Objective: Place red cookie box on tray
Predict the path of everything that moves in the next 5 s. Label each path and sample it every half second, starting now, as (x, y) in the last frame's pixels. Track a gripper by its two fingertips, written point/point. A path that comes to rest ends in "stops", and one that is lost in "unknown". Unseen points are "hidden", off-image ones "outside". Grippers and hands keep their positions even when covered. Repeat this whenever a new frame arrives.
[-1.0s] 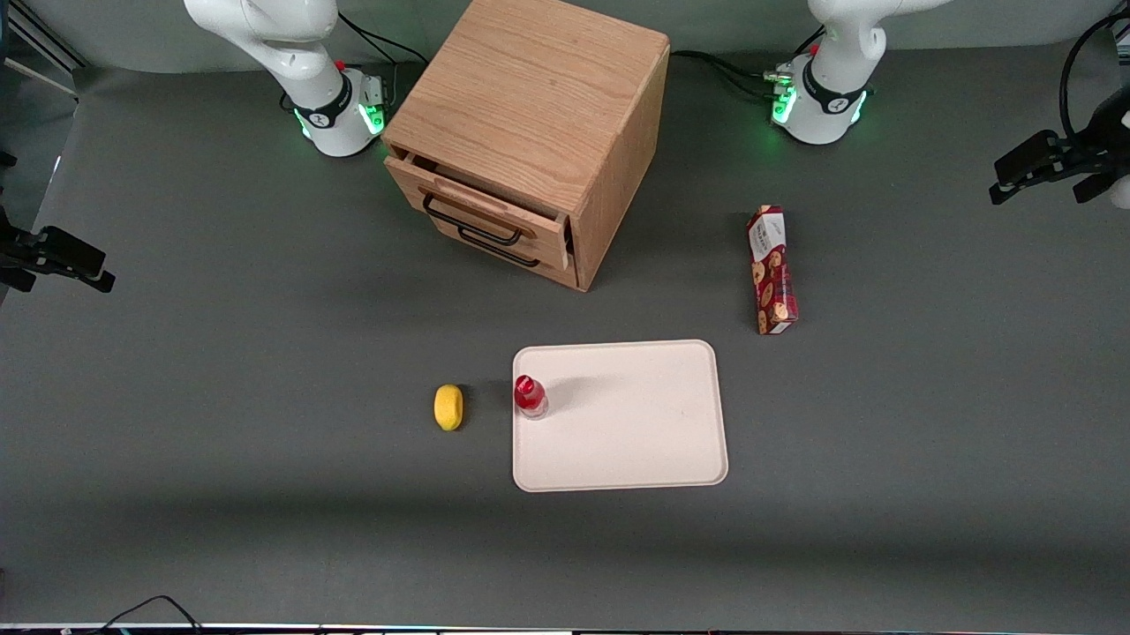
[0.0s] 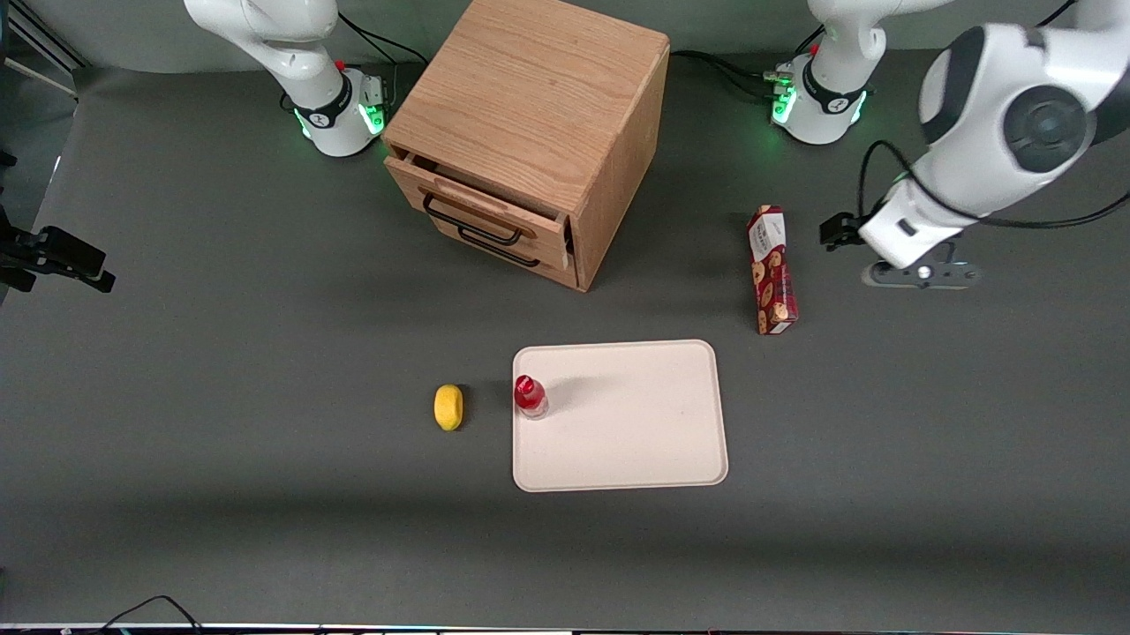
red cookie box: (772, 270) (772, 270) (772, 270) (774, 272) (777, 273) (780, 275) (793, 312) (733, 382) (708, 409) stops
white arm gripper: (865, 277)/(934, 277) (813, 275)/(874, 275) (761, 273)/(814, 273) (763, 280)/(808, 280) (766, 286)/(804, 286) (770, 292)/(800, 292) (780, 335)/(816, 335) (721, 404)/(753, 404) (708, 423)/(740, 423) (778, 424)/(826, 423) (849, 425)/(911, 422)

